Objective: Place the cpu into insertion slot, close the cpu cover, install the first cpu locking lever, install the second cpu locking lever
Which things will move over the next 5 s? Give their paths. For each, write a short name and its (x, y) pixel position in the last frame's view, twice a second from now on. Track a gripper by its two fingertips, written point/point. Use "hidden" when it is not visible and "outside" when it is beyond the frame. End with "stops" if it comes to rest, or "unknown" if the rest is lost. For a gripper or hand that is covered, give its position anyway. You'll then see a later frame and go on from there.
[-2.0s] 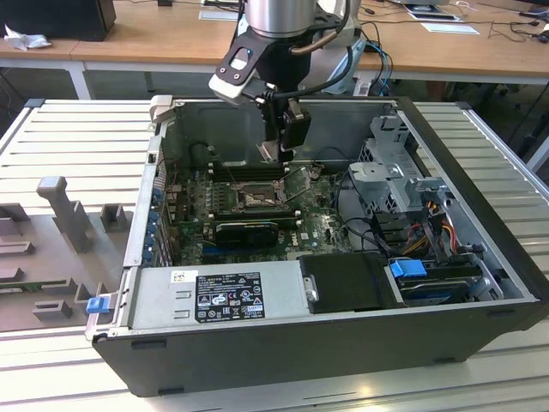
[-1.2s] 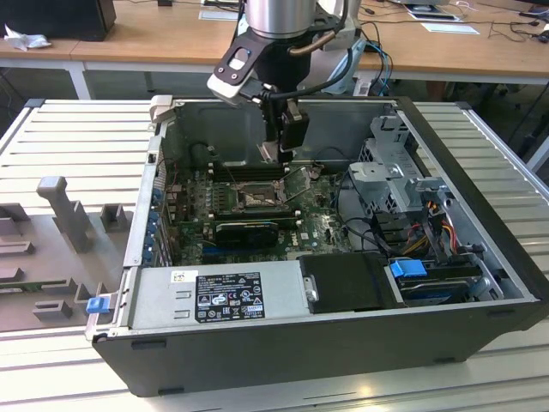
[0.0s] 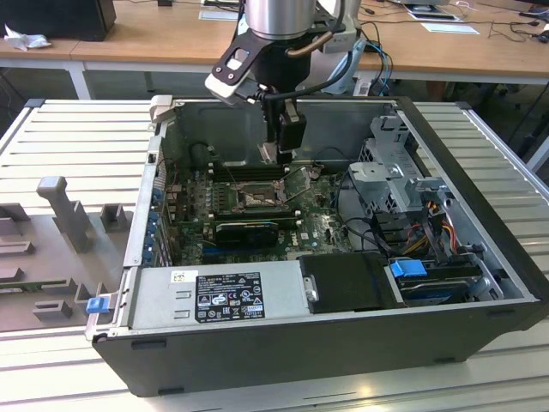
square silver CPU: (274, 153) (274, 153) (274, 154) (274, 154) (275, 154) (275, 154) (275, 155) (275, 157) (275, 163) (275, 168) (275, 173)
gripper: (283, 163)/(275, 145) (283, 163)/(275, 145) (282, 164)/(275, 145) (282, 164)/(276, 146) (282, 165)/(276, 146) (282, 165)/(276, 147) (282, 166)/(276, 147) (281, 167)/(277, 148) (280, 172)/(276, 154) (279, 179)/(276, 160) (279, 185)/(275, 166)

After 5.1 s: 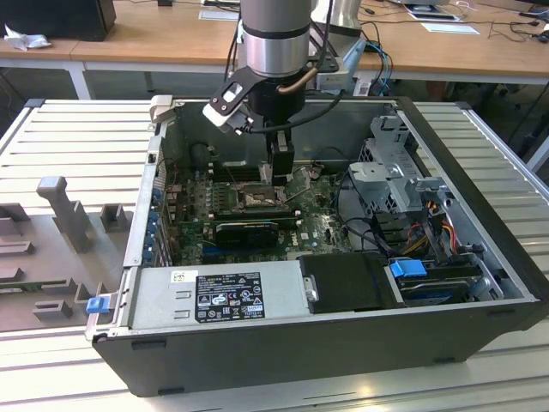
square silver CPU: (274, 174) (274, 178) (273, 182) (272, 185) (268, 188) (265, 187) (262, 187) (260, 189) (259, 192) stops
gripper: (279, 185)/(275, 167) (278, 190)/(274, 171) (277, 193)/(274, 175) (276, 196)/(274, 178) (269, 199)/(267, 181) (269, 196)/(266, 179) (263, 197)/(260, 180) (262, 200)/(259, 182) (261, 202)/(259, 185) stops

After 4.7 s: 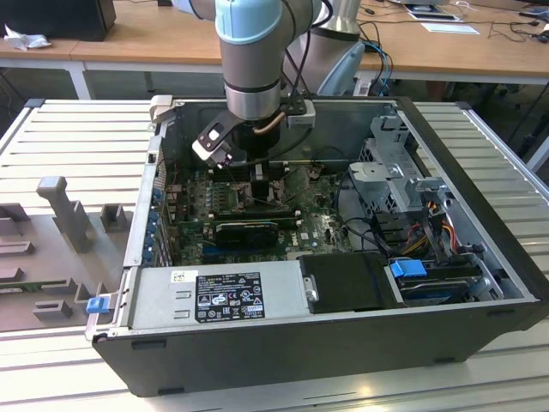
gripper: (260, 204)/(259, 187) (260, 205)/(259, 188) (260, 205)/(258, 185) (260, 203)/(259, 183) (260, 197)/(259, 188) (260, 191)/(260, 191) (260, 189)/(260, 189) stops

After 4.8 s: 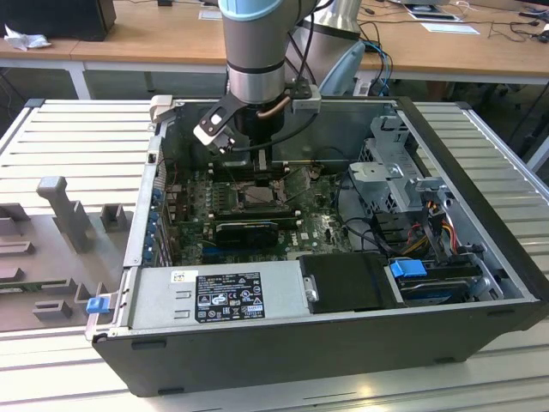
gripper: (262, 186)/(262, 186) (263, 185)/(263, 185) (263, 185)/(263, 185) (263, 184)/(263, 184) (263, 181)/(263, 181) (263, 176)/(263, 176) (264, 175)/(264, 175) (269, 175)/(269, 175) (275, 174)/(275, 173) (294, 173)/(294, 173) (303, 172)/(303, 172)

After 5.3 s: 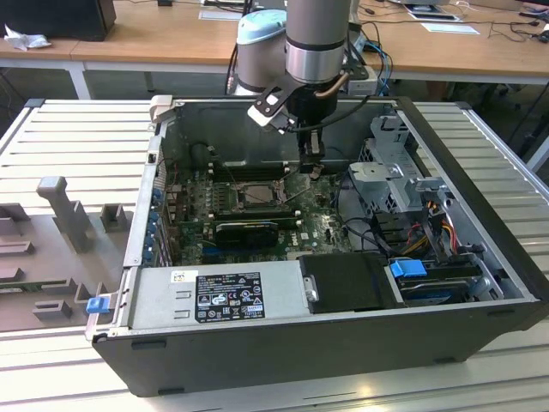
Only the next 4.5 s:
metal CPU cover frame: (295, 184) (295, 184) (295, 184) (295, 184) (284, 187) (273, 190) (261, 193) stops
gripper: (306, 172)/(306, 172) (311, 172)/(311, 172) (318, 172)/(318, 172) (321, 176)/(321, 175) (320, 178)/(320, 178) (315, 179)/(315, 178) (312, 179)/(312, 178) stops

